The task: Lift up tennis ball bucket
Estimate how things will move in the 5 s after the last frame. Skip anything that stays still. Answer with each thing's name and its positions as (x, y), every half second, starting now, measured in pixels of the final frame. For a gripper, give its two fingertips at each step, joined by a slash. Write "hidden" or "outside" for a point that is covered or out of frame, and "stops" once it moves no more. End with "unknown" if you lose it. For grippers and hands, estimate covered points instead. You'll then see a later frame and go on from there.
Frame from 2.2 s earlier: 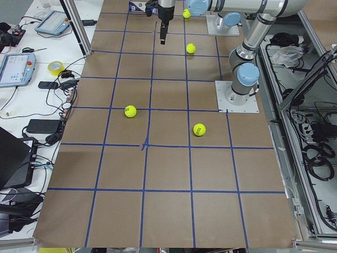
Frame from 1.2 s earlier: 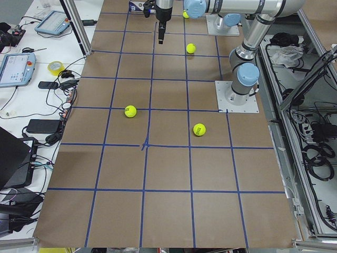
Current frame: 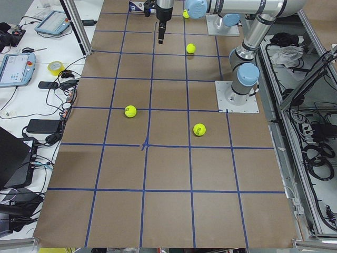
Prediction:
white and blue tennis ball can: (141, 7) (141, 7) (141, 7) (141, 7) (141, 7) (141, 6) (140, 5) (139, 4) (137, 6) (134, 13) (137, 26)
robot's left gripper: (160, 44)/(162, 33) (161, 44)/(162, 33) (161, 44)/(162, 33) (161, 44)/(162, 33) (160, 44)/(162, 33) (160, 43)/(162, 33) (160, 44)/(161, 33) (161, 44)/(162, 33) (161, 45)/(163, 34) (159, 49)/(160, 38) (159, 53)/(161, 42)
robot's right gripper: outside outside outside (138, 5)/outside (140, 10)/(141, 4) (141, 13)/(142, 6) (141, 13)/(142, 7) (140, 11)/(141, 7) (137, 9)/(136, 5) (136, 19)/(133, 15) (138, 33)/(133, 30)

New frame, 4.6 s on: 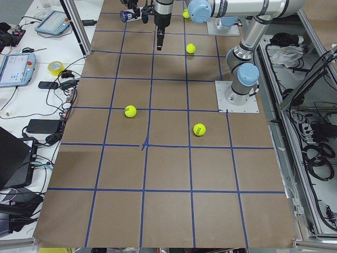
white and blue tennis ball can: (134, 14) (137, 28) (141, 42) (145, 52) (148, 58) (149, 60) (150, 62) stops
robot's left gripper: (159, 50)/(160, 39) (159, 53)/(161, 42) (160, 56)/(160, 44) (160, 58)/(160, 46) (160, 58)/(160, 47) (160, 58)/(160, 47) (160, 58)/(160, 46) (160, 58)/(160, 46) (160, 58)/(160, 46) (160, 61)/(161, 49) (156, 65)/(156, 52)
robot's right gripper: (137, 20)/(133, 17) (139, 35)/(134, 32) (145, 48)/(138, 45) (152, 58)/(145, 56) (154, 63)/(146, 61) (157, 64)/(146, 62) (158, 64)/(146, 62) (158, 62)/(146, 60) (156, 49)/(144, 47) (151, 26)/(140, 23) (155, 0)/outside

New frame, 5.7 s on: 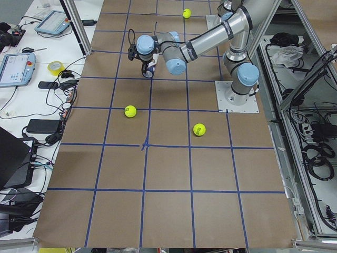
white and blue tennis ball can: (150, 64) (150, 64) (150, 64) (150, 64) (146, 62) (141, 59) (137, 57) (136, 57) stops
robot's left gripper: (146, 70)/(149, 56) (144, 72)/(147, 59) (146, 73)/(148, 60) (149, 73)/(151, 60) (149, 68)/(149, 63) (142, 58)/(142, 57) (136, 47)/(136, 47) (134, 46)/(134, 46) (135, 48)/(135, 48) (136, 51)/(137, 47) (135, 45)/(138, 35)

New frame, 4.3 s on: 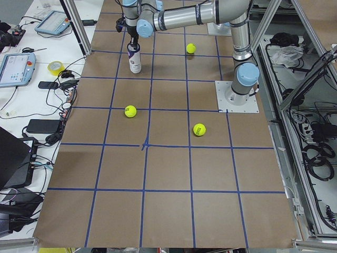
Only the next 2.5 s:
robot's left gripper: (136, 49)/(136, 49) (135, 49)/(137, 40) (138, 38)/(141, 28) (144, 36)/(145, 25) (151, 43)/(151, 32) (154, 44)/(154, 33)

